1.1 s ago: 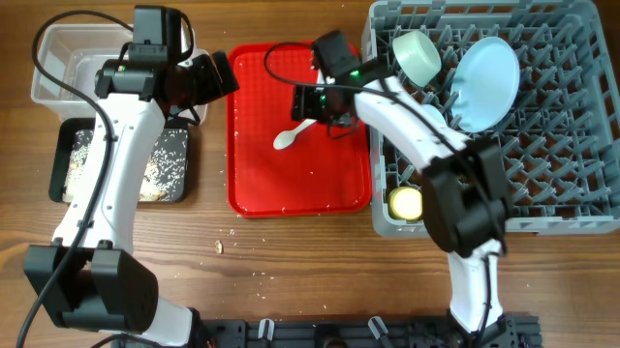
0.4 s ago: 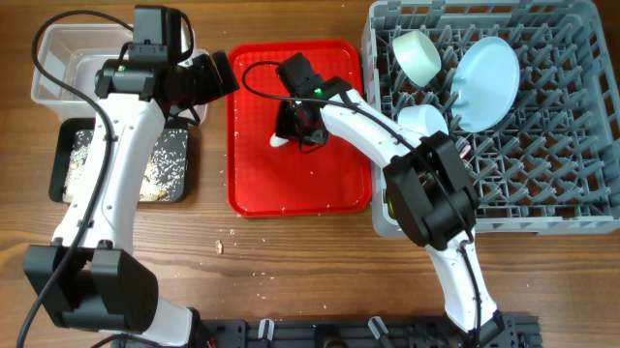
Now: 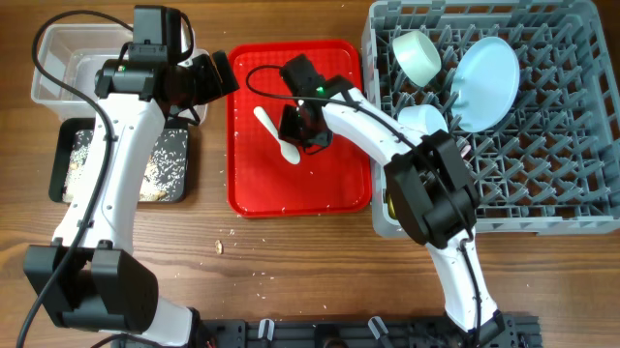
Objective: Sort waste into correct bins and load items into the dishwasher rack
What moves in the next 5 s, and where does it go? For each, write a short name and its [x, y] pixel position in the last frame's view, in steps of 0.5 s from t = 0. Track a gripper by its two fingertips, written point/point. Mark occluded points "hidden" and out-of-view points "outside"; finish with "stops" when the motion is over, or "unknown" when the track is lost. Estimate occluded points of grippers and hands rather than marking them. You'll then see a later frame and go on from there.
white plastic spoon: [278, 136] [278, 136] [281, 134] [299, 132] hidden hidden hidden [459, 186] stops
robot's right gripper: [293, 142]/[293, 142] [274, 148]/[296, 149] [287, 158]/[296, 157] [298, 159]/[299, 159] [323, 125]/[325, 125] [434, 148]/[436, 149] [447, 164]/[461, 172] [409, 119]/[461, 140] [451, 98]/[518, 104] [447, 144]/[506, 137] [431, 180]/[482, 172]

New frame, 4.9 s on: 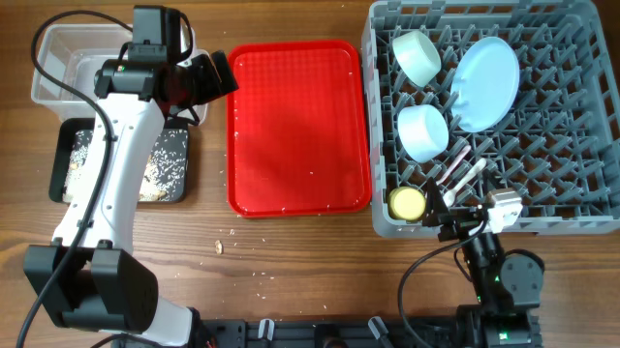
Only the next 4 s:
robot's left gripper: [187, 96]/[232, 77] [187, 96]/[232, 77] [187, 96]/[232, 77] [187, 96]/[232, 77] [180, 65]/[228, 56] [156, 159]/[203, 154] [162, 186]/[208, 184] stops

